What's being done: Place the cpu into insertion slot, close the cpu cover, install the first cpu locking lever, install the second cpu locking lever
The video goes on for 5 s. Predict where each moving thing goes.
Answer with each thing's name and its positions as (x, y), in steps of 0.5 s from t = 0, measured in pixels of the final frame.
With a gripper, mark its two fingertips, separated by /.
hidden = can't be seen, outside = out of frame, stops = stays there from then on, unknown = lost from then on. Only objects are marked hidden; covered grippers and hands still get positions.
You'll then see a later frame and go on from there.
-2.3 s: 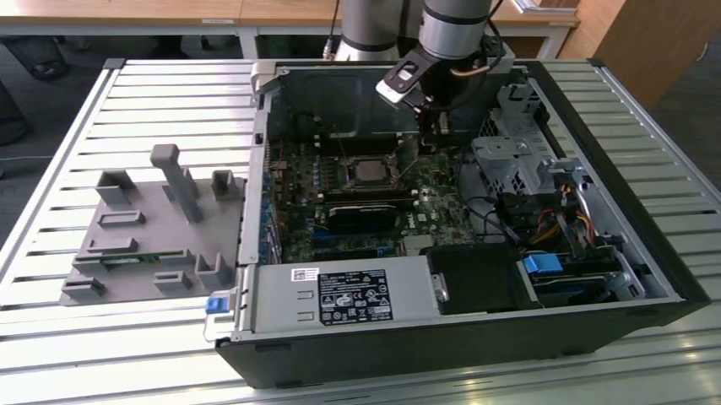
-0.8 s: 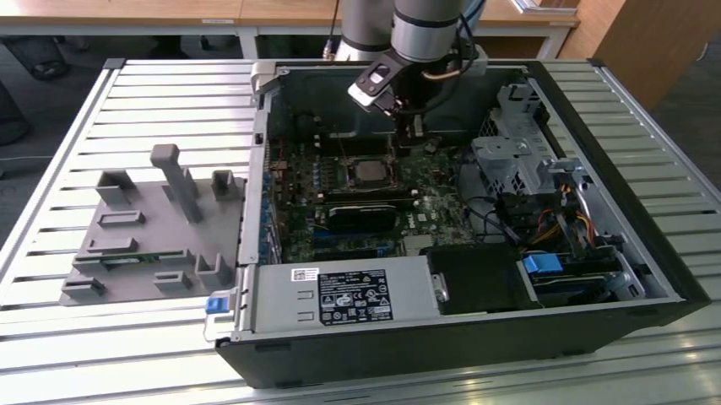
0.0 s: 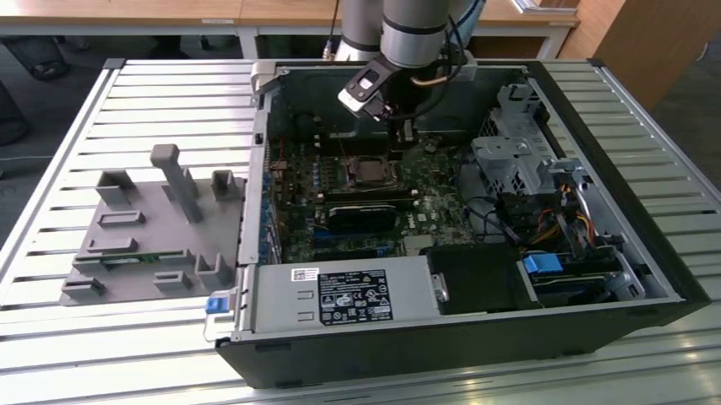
metal cpu locking lever: (394, 166) (389, 168) (385, 169) (380, 171) (378, 173) (375, 176) (373, 178) stops
gripper: (399, 172)/(399, 172) (391, 175)/(391, 175) (378, 177)/(378, 177) (370, 181)/(370, 180) (364, 183)/(364, 183) (363, 185)/(363, 184) (363, 186)/(363, 186) (363, 188)/(363, 187) (363, 186)/(363, 186) stops

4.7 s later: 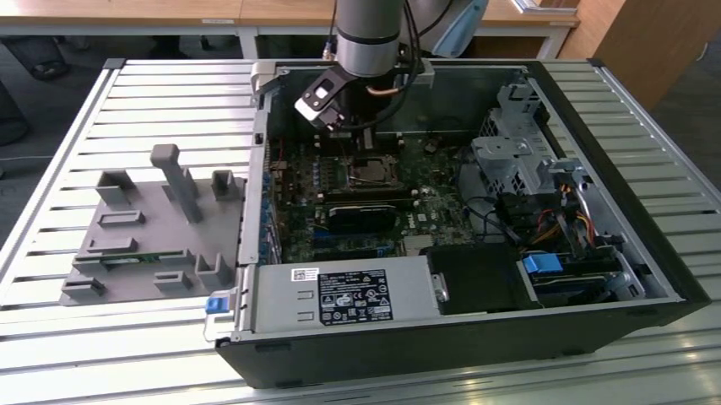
gripper: (363, 182)/(363, 181) (365, 181)/(365, 181) (368, 181)/(368, 181) (371, 181)/(371, 181) (373, 181)/(373, 180) (373, 180)/(373, 180) (374, 179)/(373, 179) (374, 176)/(374, 176) (374, 170)/(374, 170) (375, 164)/(374, 163) (375, 161)/(375, 161)

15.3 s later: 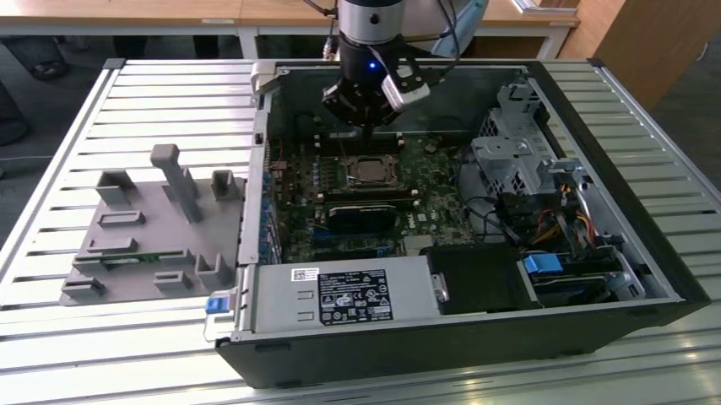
gripper: (369, 159)/(369, 159) (361, 160)/(360, 160) (351, 161)/(350, 161) (346, 161)/(346, 161) (345, 161)/(345, 161) (342, 161)/(342, 161) (335, 162)/(334, 162) stops

